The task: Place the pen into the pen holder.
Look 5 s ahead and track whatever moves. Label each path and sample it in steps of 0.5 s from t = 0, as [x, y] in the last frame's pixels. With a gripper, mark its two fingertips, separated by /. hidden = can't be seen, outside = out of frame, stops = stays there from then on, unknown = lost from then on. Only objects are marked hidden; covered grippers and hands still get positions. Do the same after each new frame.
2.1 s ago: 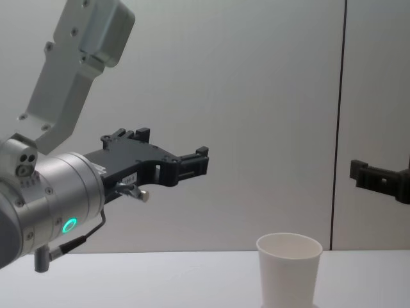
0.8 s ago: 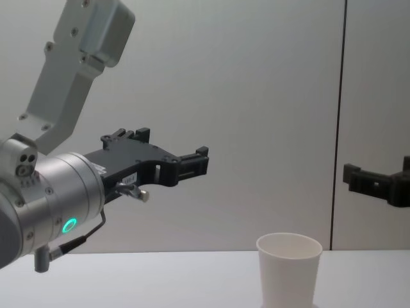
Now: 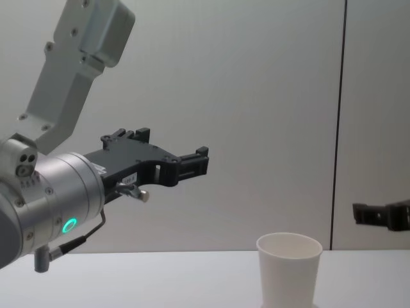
black marker with red ends: hidden hidden hidden hidden hidden hidden hidden hidden hidden [401, 297] [389, 261]
right gripper: [357, 212]/[409, 207] [368, 250]/[409, 244] [373, 280]/[409, 275] [373, 301]/[409, 297] [371, 307]/[409, 306] [373, 307]/[409, 307] [380, 307]/[404, 307] [383, 307]/[397, 307] [381, 301]/[392, 301] [374, 266]/[385, 264] [361, 223]/[372, 221]

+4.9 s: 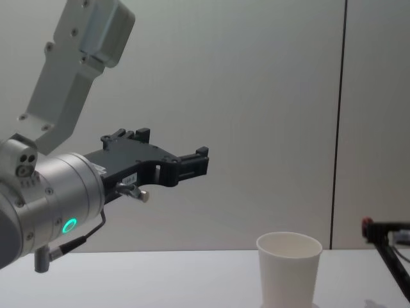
black marker with red ends: [394, 268] [370, 231] [346, 193] [324, 165] [308, 175] [297, 187] [292, 202] [286, 213] [284, 220] [277, 252] [280, 264]
right gripper: [365, 231]/[376, 229] [346, 193]/[358, 190] [327, 155]/[340, 152] [308, 127]/[323, 123] [294, 136]/[308, 132] [284, 147]/[298, 144] [278, 162]/[293, 159] [272, 173]/[287, 170] [269, 179]/[285, 176] [263, 181]/[294, 177] [265, 179]/[310, 175]

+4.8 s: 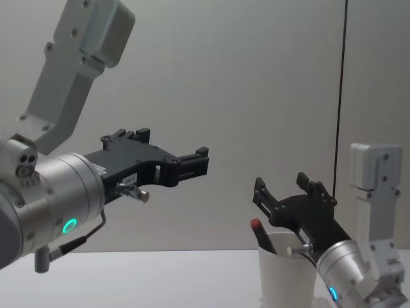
left gripper: [145, 133]/[204, 152] [145, 133]/[204, 152] [145, 133]/[204, 152] [145, 133]/[204, 152] [145, 133]/[204, 152] [145, 133]/[204, 152] [145, 133]/[204, 153] [140, 145]/[200, 162] [131, 185]/[192, 199] [122, 231]/[184, 242] [113, 277]/[176, 285]
right gripper: [259, 182]/[302, 177] [275, 174]/[321, 171] [295, 169]/[344, 167] [330, 179]/[381, 177] [369, 206]/[409, 204] [394, 226]/[409, 224] [407, 236]/[409, 234] outside outside outside outside

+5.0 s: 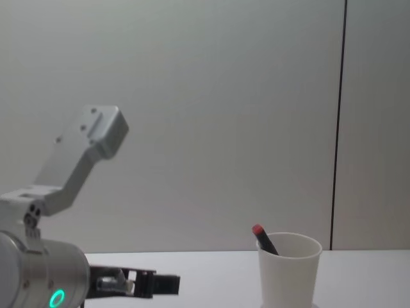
left gripper: [113, 277]/[176, 285] outside outside outside outside outside outside outside outside outside [136, 307]/[149, 307]

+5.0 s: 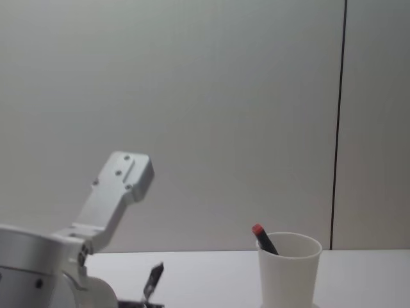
black and clear click pen: [143, 303] [138, 251] [156, 211] [201, 193] [256, 194] [296, 199] [313, 204] [318, 211] [319, 215] [324, 213] [329, 210]
left gripper: [136, 307]/[149, 307] [128, 257]/[140, 259] [144, 214]/[156, 218] [186, 198]/[197, 203] [238, 199]/[250, 206] [278, 203]/[290, 211] [295, 208]/[307, 216] [301, 213]/[312, 221] [303, 216]/[313, 225] [308, 213]/[319, 223] [313, 211]/[324, 221]

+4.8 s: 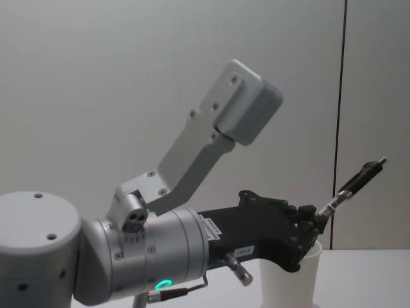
right gripper: outside outside outside outside outside outside [407, 215]/[396, 187] [399, 214]/[371, 182] [385, 216]/[358, 176] [376, 214]/[352, 169] [372, 208]/[350, 162]

